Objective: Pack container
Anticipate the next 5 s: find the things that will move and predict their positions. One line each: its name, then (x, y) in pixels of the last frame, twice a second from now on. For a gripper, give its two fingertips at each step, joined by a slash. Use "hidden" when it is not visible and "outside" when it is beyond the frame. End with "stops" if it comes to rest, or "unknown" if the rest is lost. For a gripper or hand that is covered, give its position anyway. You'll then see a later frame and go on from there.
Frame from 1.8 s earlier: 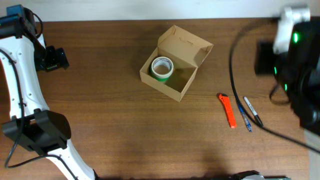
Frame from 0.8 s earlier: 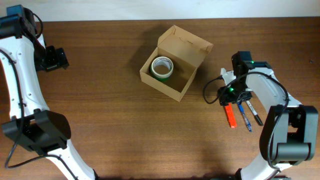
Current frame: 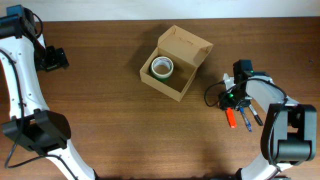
orange utility knife: (227, 111) (229, 109) (201, 84) (173, 58) (167, 61) (167, 71) (165, 75) (162, 80) hidden hidden hidden
robot's right gripper: (221, 108)/(233, 106) (226, 105)/(229, 105) (225, 63)/(228, 63) (174, 41)/(176, 39) (161, 66)/(162, 64) (163, 67)/(165, 65) (160, 74)/(162, 72) (159, 78)/(161, 77) (155, 83)/(160, 76) (165, 76)/(172, 69) (232, 67)/(248, 61)

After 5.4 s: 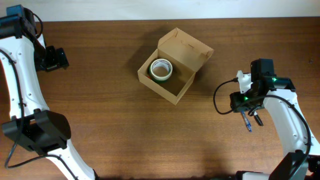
blue pen: (244, 115) (244, 115) (244, 115) (243, 116) (243, 116) (239, 103) (213, 60) (185, 44) hidden (161, 75) hidden
robot's right gripper: (232, 106)/(246, 104) (232, 113)/(246, 111) (235, 119)/(248, 118) (240, 119)/(248, 119) (240, 120)/(248, 120) (239, 115)/(240, 115) (218, 47)/(219, 47) (171, 52)/(171, 52) (165, 71)/(165, 71) (163, 79)/(164, 79) (165, 85)/(165, 84)

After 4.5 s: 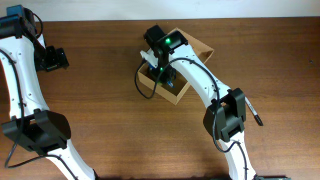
black-capped marker: (254, 111) (254, 111) (254, 111) (254, 111) (254, 111) (254, 111) (254, 111) (253, 111) (252, 111) (245, 96) (229, 54)
robot's right gripper: (163, 79)/(164, 79) (165, 85)/(165, 84) (163, 86)/(165, 84) (164, 86)/(168, 81) (212, 51)/(223, 44) (269, 86)/(284, 82) (254, 107)/(266, 103) (245, 109)/(256, 105) (244, 112)/(255, 108) (249, 108)/(250, 108) (238, 53)/(238, 53)

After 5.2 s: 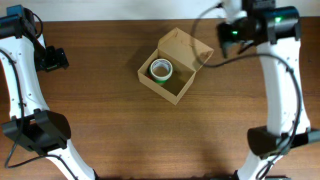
cardboard box with lid: (175, 66) (175, 66) (175, 66) (175, 67) (175, 68) (174, 69) (174, 69) (174, 69) (173, 67) (171, 66) (161, 63)
white and green tape roll: (161, 71) (161, 71) (161, 71) (161, 71) (161, 71) (161, 71) (161, 71) (161, 71) (160, 71) (158, 71) (151, 71)
black-capped marker: (222, 38) (195, 57) (168, 75) (163, 82) (163, 85) (164, 89) (164, 89) (164, 89) (165, 89) (165, 88) (164, 85)
robot's left gripper: (39, 80)/(66, 70) (39, 80)/(66, 70) (39, 80)/(66, 70) (39, 80)/(66, 70) (39, 80)/(66, 70) (39, 80)/(66, 70) (39, 80)/(66, 70) (38, 69)/(65, 59) (52, 58)/(68, 51) (79, 50)/(83, 49) (87, 53)/(91, 52)
robot's right gripper: (217, 33)/(217, 33) (160, 61)/(160, 61) (159, 74)/(159, 74) (157, 75)/(157, 75) (159, 88)/(161, 86) (153, 80)/(158, 74) (204, 34)/(204, 34) (263, 49)/(263, 49) (222, 76)/(222, 76) (197, 61)/(197, 61) (184, 60)/(184, 60)

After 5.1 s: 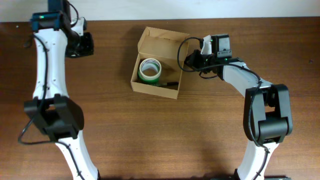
cardboard box with lid: (159, 62) (159, 62) (156, 62) (156, 62) (156, 62) (157, 62) (155, 61) (153, 61) (151, 60) (150, 61) (150, 67)
white and green tape roll: (150, 71) (150, 71) (147, 71) (147, 71) (147, 71) (147, 71) (146, 71) (144, 72) (142, 73) (142, 73) hidden
robot's left gripper: (90, 55)/(94, 54) (122, 54)/(126, 54) (129, 54)/(132, 54) (121, 44)/(124, 44) (129, 47)/(130, 46) (134, 40)/(135, 39) (136, 43)/(137, 42) (137, 41)/(138, 40) (139, 36)/(139, 35) (138, 24)/(138, 24) (139, 34)/(139, 34)
robot's right gripper: (183, 61)/(183, 61) (189, 54)/(189, 54) (183, 49)/(183, 49) (193, 48)/(193, 48) (194, 48)/(194, 48) (187, 55)/(187, 55) (184, 52)/(184, 52) (176, 48)/(176, 48) (174, 44)/(174, 44) (172, 32)/(172, 32) (172, 34)/(172, 34)

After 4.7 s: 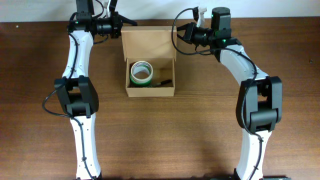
cardboard box with lid: (150, 62) (150, 70) (150, 76) stops
robot's left gripper: (137, 23)/(137, 23) (139, 38)/(139, 38) (136, 49)/(136, 49) (144, 45)/(144, 45) (122, 64)/(122, 64) (127, 88)/(127, 88) (128, 87)/(128, 87) (129, 87)/(129, 87) (118, 51)/(119, 51) (68, 39)/(92, 39) (62, 46)/(94, 46)
robot's right gripper: (173, 31)/(173, 31) (168, 38)/(168, 38) (168, 57)/(168, 57) (179, 65)/(179, 65) (188, 62)/(188, 62) (179, 77)/(179, 77) (173, 80)/(173, 80) (171, 84)/(171, 84) (203, 48)/(203, 48) (241, 36)/(246, 35) (234, 49)/(263, 48)

